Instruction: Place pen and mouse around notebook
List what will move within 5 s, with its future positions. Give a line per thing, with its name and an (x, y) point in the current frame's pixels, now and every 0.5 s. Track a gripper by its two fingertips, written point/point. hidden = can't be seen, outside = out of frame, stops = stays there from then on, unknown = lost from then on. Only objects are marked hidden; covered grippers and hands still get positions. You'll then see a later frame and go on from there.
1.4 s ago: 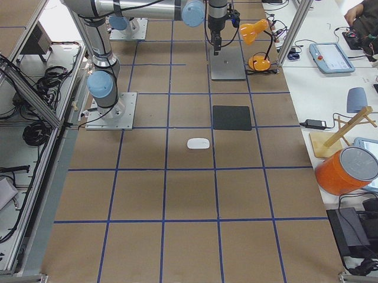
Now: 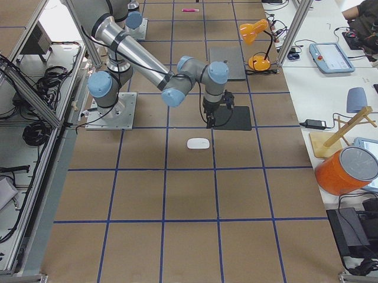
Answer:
white computer mouse: (198, 143) (198, 143) (201, 142) (204, 140) (212, 133) (227, 118) stops
pink pen: (190, 10) (190, 10) (190, 10) (190, 9) (192, 10) (196, 12) hidden hidden hidden hidden (193, 63)
right gripper: (209, 129)/(211, 123) (199, 147)/(200, 140) (201, 147)/(202, 141) (204, 145)/(204, 140) (212, 138)/(212, 132) (227, 122)/(227, 117) (233, 113)/(234, 108) (235, 106)/(238, 101) (238, 98)/(242, 93) (236, 83)/(240, 78) (234, 68)/(238, 63)
left gripper: outside (190, 11)/(190, 8) (190, 11)/(190, 8) (191, 11)/(191, 8) (193, 12)/(192, 9) (197, 15)/(196, 12) (198, 26)/(196, 24) (197, 41)/(194, 39) (196, 54)/(193, 53) (199, 52)/(193, 48) (203, 49)/(193, 43)

